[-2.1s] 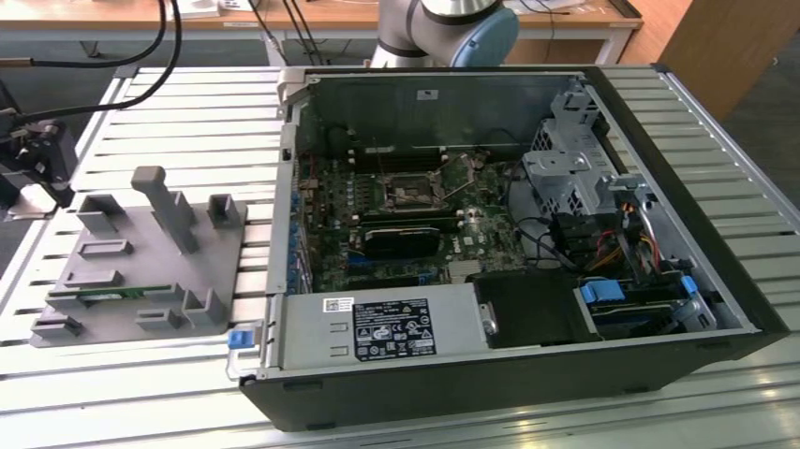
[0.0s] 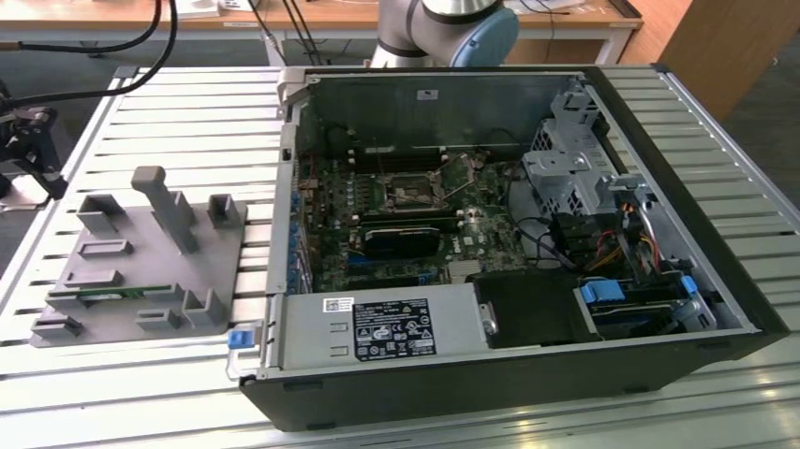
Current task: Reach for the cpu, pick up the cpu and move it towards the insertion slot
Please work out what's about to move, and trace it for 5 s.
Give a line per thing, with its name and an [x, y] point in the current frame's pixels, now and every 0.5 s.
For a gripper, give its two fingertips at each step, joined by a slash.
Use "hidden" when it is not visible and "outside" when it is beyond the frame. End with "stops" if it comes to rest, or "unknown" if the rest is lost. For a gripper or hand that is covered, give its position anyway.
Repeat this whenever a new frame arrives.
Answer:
cpu chip: [21, 207] [19, 204] [16, 202] [13, 199] [11, 197] [9, 195] [7, 192] [4, 189] [2, 185] hidden hidden
black gripper: [45, 205]/[0, 206] [42, 202]/[0, 203] [40, 199]/[0, 200] [37, 197]/[0, 198] [35, 195]/[0, 196] [33, 192]/[0, 194] [31, 190]/[0, 191] [27, 187]/[0, 188] [24, 183]/[0, 184] [21, 179]/[0, 180] [19, 175]/[0, 176]

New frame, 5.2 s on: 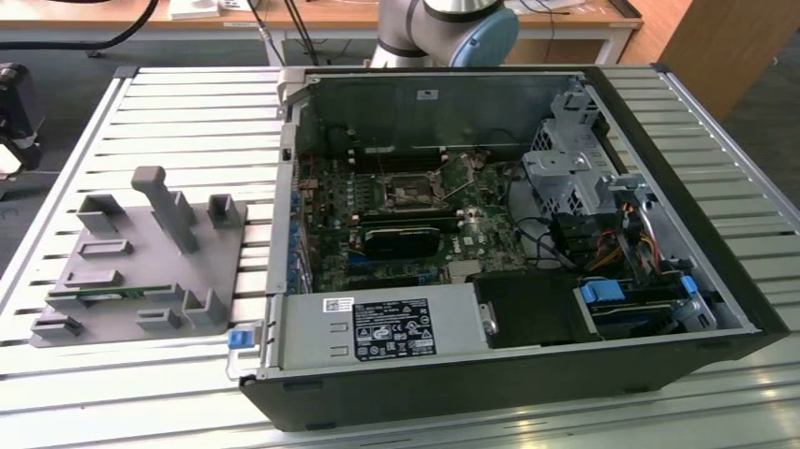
black gripper: [18, 173]/[0, 175] [14, 169]/[0, 171] [11, 165]/[0, 167] [8, 161]/[0, 162] [5, 158]/[0, 160] outside outside outside outside outside outside

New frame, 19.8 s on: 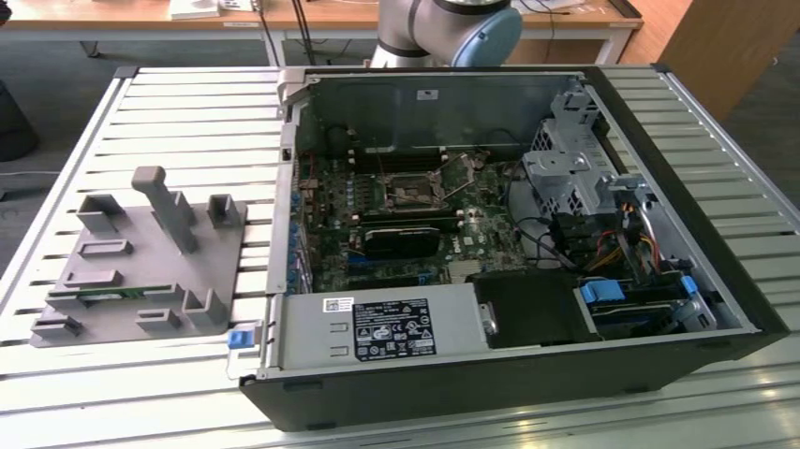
black gripper: outside outside outside outside [8, 27]/[0, 29] [14, 27]/[0, 29] [20, 28]/[0, 29] [26, 28]/[0, 29] [33, 28]/[0, 29] [39, 28]/[0, 30] [45, 29]/[0, 30]

